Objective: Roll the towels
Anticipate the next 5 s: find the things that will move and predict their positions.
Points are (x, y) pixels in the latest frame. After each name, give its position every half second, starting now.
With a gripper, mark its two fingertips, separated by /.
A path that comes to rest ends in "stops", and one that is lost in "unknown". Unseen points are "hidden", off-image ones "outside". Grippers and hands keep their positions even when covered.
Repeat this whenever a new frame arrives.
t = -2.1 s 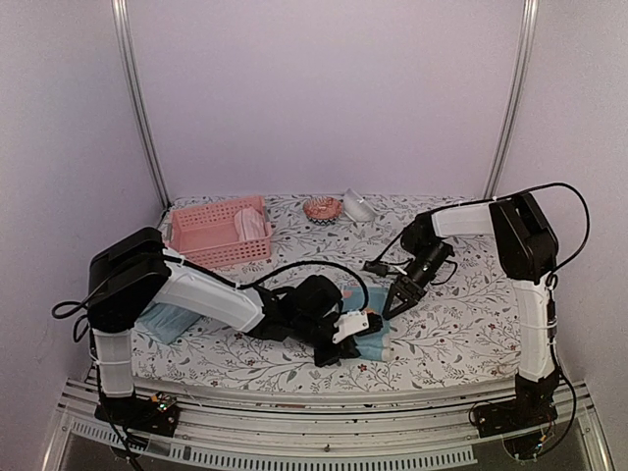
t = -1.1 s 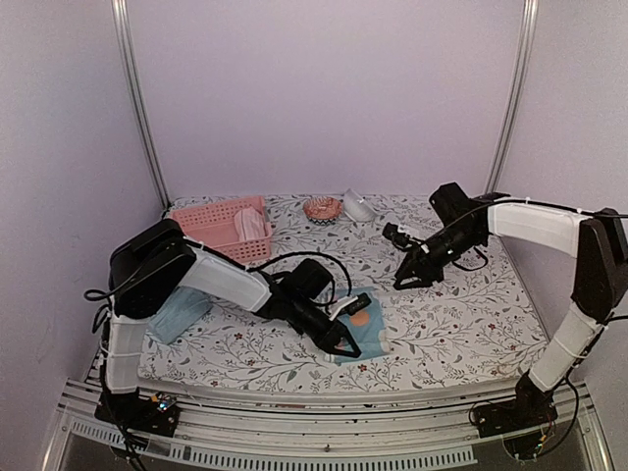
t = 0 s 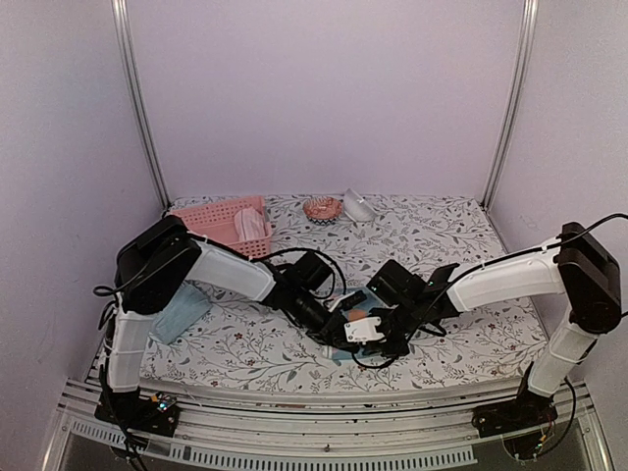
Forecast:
blue towel with orange dots: (357, 325) (355, 322) (354, 321) (356, 321) (357, 326) (356, 335) (354, 338) stops
robot's left gripper: (351, 349)/(356, 350) (307, 339)/(318, 352) (352, 334)/(355, 353) (356, 343)/(356, 347) (356, 354)/(357, 359) (358, 356)/(359, 359) (358, 351)/(359, 352) (357, 350)/(359, 350) (330, 338)/(339, 345) (305, 342)/(317, 359) (346, 341)/(350, 362)
robot's right gripper: (365, 353)/(364, 350) (365, 343)/(364, 341) (366, 343)/(366, 343) (368, 341)/(368, 340) (373, 314)/(375, 313) (393, 267)/(394, 262) (398, 330)/(394, 313) (372, 359)/(368, 345) (363, 358)/(361, 354) (361, 351)/(361, 351) (362, 350)/(362, 351)

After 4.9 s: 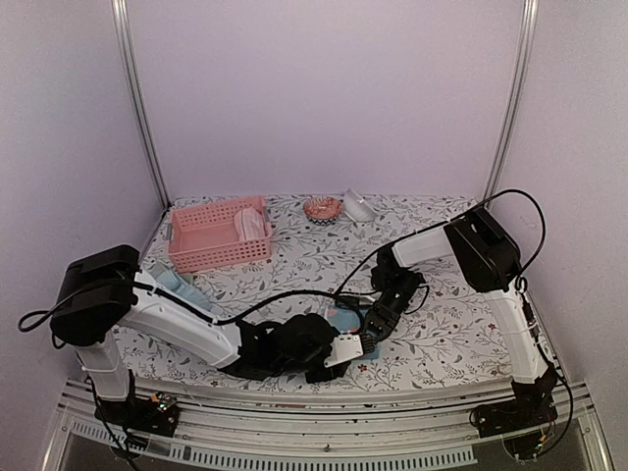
blue towel with orange dots: (350, 335) (356, 333) (361, 333) (363, 330) (358, 334) (349, 338) (345, 337) (344, 339) (344, 338) (342, 332) (340, 330)
robot's left gripper: (343, 340)/(348, 362) (353, 346)/(354, 353) (362, 344)/(363, 349) (362, 339)/(365, 341) (359, 338)/(362, 340) (316, 327)/(325, 337) (330, 330)/(338, 353) (349, 331)/(351, 352) (352, 338)/(354, 350) (348, 327)/(351, 333) (347, 327)/(349, 329)
robot's right gripper: (362, 350)/(362, 350) (369, 342)/(369, 344) (405, 278)/(403, 272) (390, 338)/(387, 318) (370, 347)/(368, 333) (357, 344)/(356, 339) (354, 341)/(353, 341) (355, 343)/(355, 343) (379, 324)/(377, 319) (381, 341)/(378, 323) (363, 342)/(360, 321)

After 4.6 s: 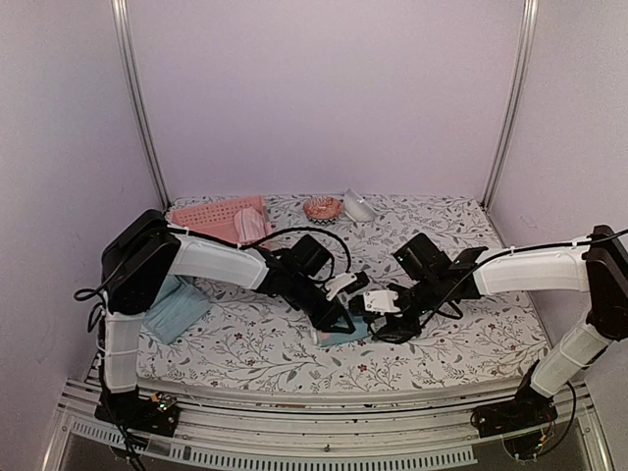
blue towel with orange dots: (341, 331) (340, 330) (335, 328) (332, 332) (333, 341) (333, 339) (335, 336) (339, 330) (338, 325) (337, 321) hidden
robot's left gripper: (349, 328)/(352, 332) (346, 326)/(348, 327) (341, 322)/(344, 322) (305, 309)/(315, 315) (293, 324)/(305, 340) (319, 336)/(324, 361) (336, 323)/(339, 347) (335, 330)/(337, 352) (336, 329)/(336, 335) (331, 320)/(332, 325) (325, 300)/(327, 304)
robot's right gripper: (373, 340)/(370, 320) (361, 339)/(357, 319) (353, 328)/(350, 315) (350, 333)/(347, 324) (347, 338)/(346, 332) (346, 334)/(346, 332) (348, 337)/(348, 336) (348, 337)/(348, 337) (349, 333)/(349, 334) (377, 313)/(378, 312) (398, 301)/(401, 296)

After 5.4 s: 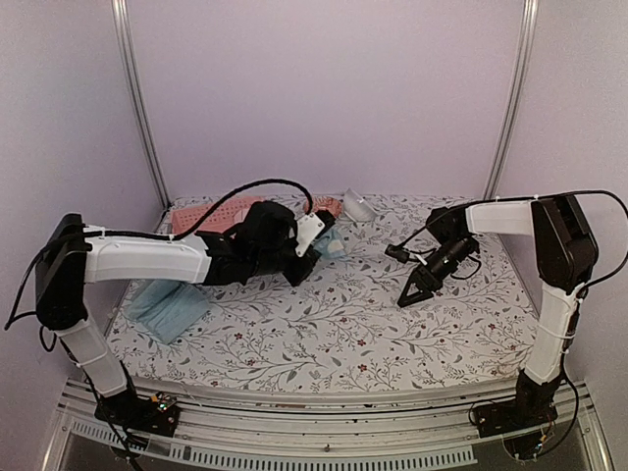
blue towel with orange dots: (324, 238) (267, 210) (225, 198) (221, 212) (221, 219) (226, 224) (235, 225) (244, 230) (238, 232) (249, 232) (246, 232)
pink plastic basket: (220, 235) (220, 235) (220, 235) (220, 235) (220, 235) (221, 234) (224, 234) (232, 235) stops
rolled pink towel: (250, 226) (250, 226) (250, 226) (250, 226) (250, 226) (253, 225) (258, 226) (267, 231) stops
robot's left gripper: (314, 252)/(317, 255) (263, 205)/(265, 206) (219, 196)/(220, 194) (213, 214)/(214, 213) (218, 220)/(219, 218) (220, 228)/(221, 226) (236, 226)/(237, 224) (243, 230)/(244, 228) (233, 235)/(234, 233) (245, 234)/(247, 231) (241, 239)/(249, 231)
robot's right gripper: (400, 305)/(403, 299) (400, 309)/(403, 304) (400, 308)/(402, 303) (400, 311)/(403, 305) (402, 313)/(405, 307) (402, 316)/(405, 310) stops

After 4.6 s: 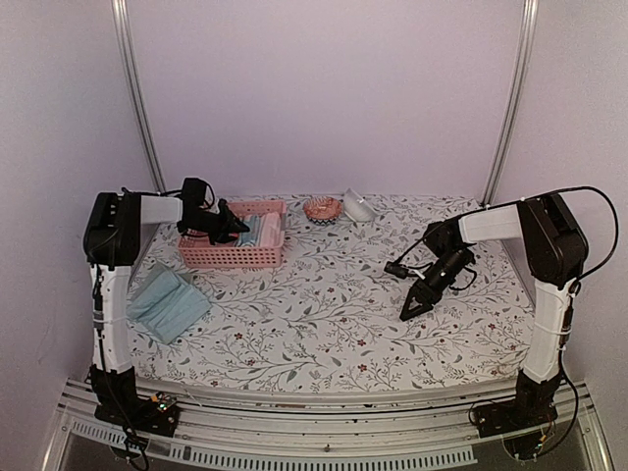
robot's left gripper: (245, 235)/(249, 230) (238, 239)/(246, 231) (229, 234)/(238, 227) (227, 238)/(237, 231) (237, 225)/(250, 222) (239, 241)/(252, 240) (239, 242)/(242, 240) (251, 235)/(254, 231) (246, 246)/(254, 235) (231, 244)/(250, 227) (229, 230)/(253, 220)

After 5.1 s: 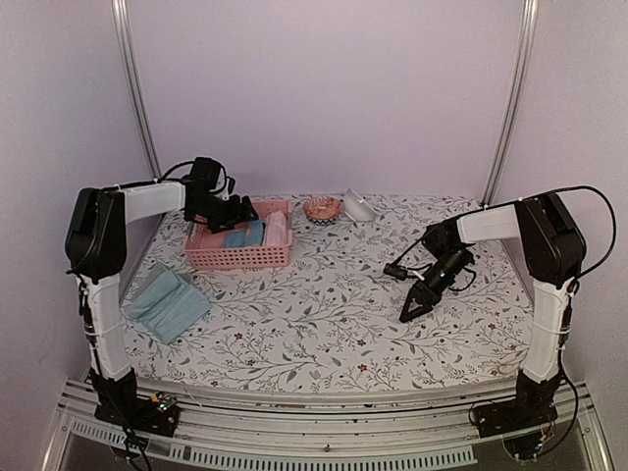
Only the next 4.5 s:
blue towel with orange dots: (244, 235) (244, 235) (249, 234) (254, 230) (259, 227) (256, 230) stops
robot's left gripper: (235, 227)/(257, 219) (243, 240)/(259, 238) (249, 242)/(256, 241) (253, 235)/(254, 234) (255, 232)/(257, 226) (243, 243)/(252, 231) (234, 246)/(246, 236) (248, 232)/(259, 224) (239, 238)/(253, 229) (214, 170)/(244, 164)
robot's right gripper: (402, 320)/(404, 316) (402, 320)/(404, 316) (402, 321)/(404, 316) (402, 321)/(404, 316) (401, 321)/(404, 317) (401, 321)/(404, 317) (401, 321)/(404, 317) (401, 321)/(404, 317) (403, 317)/(406, 312) (452, 174)/(475, 162)

